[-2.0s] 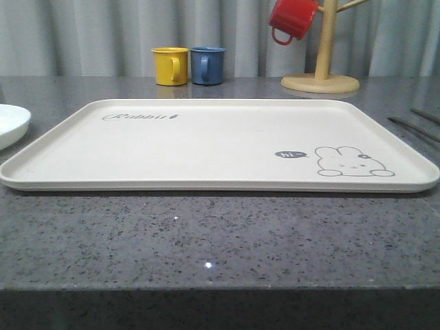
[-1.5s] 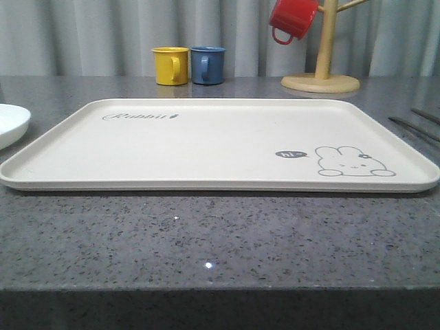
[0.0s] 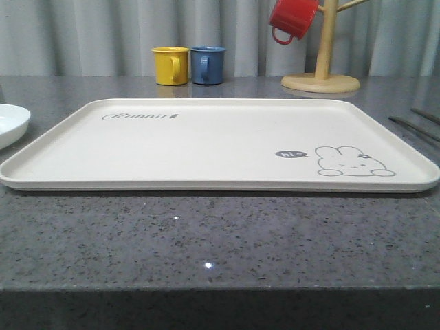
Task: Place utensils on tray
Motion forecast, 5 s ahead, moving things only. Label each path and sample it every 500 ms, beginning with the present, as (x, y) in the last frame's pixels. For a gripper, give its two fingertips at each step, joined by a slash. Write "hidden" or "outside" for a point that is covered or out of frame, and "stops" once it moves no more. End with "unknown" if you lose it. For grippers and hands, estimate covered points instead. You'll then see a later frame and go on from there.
white plate: (10, 126) (10, 126) (10, 126) (10, 126) (10, 126) (10, 126) (12, 127) (20, 35) (97, 61) (126, 117) (137, 140)
robot's left gripper: outside outside outside outside outside outside outside outside (28, 48)/(29, 48) (80, 108)/(81, 107) (70, 126)/(86, 120)

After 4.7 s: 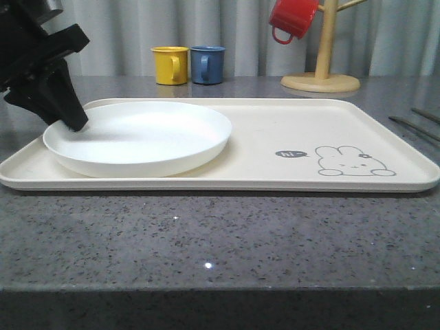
metal fork: (418, 129) (418, 129) (418, 129) (418, 129) (418, 129) (418, 129) (418, 129) (418, 129) (417, 129) (408, 109) (359, 87)
robot's left gripper: (76, 117)/(77, 117) (64, 115)/(89, 106) outside outside outside stops
robot's right gripper: outside outside outside outside outside outside outside (438, 123)/outside outside outside (338, 70)/(344, 71)

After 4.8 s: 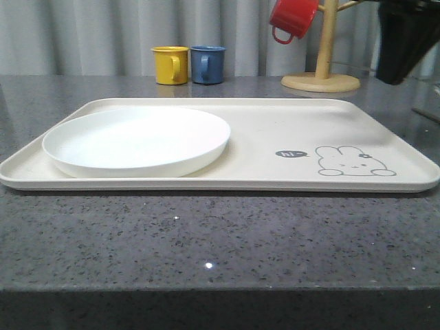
metal fork: (392, 74) (304, 107) (283, 131) (285, 140) stops
pair of metal chopsticks: (428, 117) (428, 117) (428, 117) (428, 117) (428, 117) (428, 117) (428, 117) (428, 117) (409, 113) (361, 111) (328, 132)
robot's right gripper: (399, 77)/(406, 77) (301, 95)/(307, 96) (282, 119)/(288, 120) (273, 123)/(291, 126) (336, 62)/(356, 62) outside outside outside outside (365, 105)/(378, 107) (333, 127)/(345, 130)

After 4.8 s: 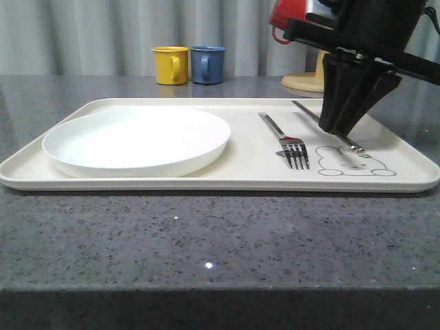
pair of metal chopsticks: (329, 128) (325, 140) (322, 142) stops
metal spoon: hidden hidden hidden hidden hidden hidden (418, 78) (384, 108) (371, 128) (370, 137) (372, 142)
robot's right gripper: (335, 122)/(348, 126) (329, 134)/(344, 138) (351, 88)/(378, 93) outside outside outside outside (380, 103)/(386, 105) (366, 109)/(372, 110) (356, 125)/(382, 132) (412, 16)/outside

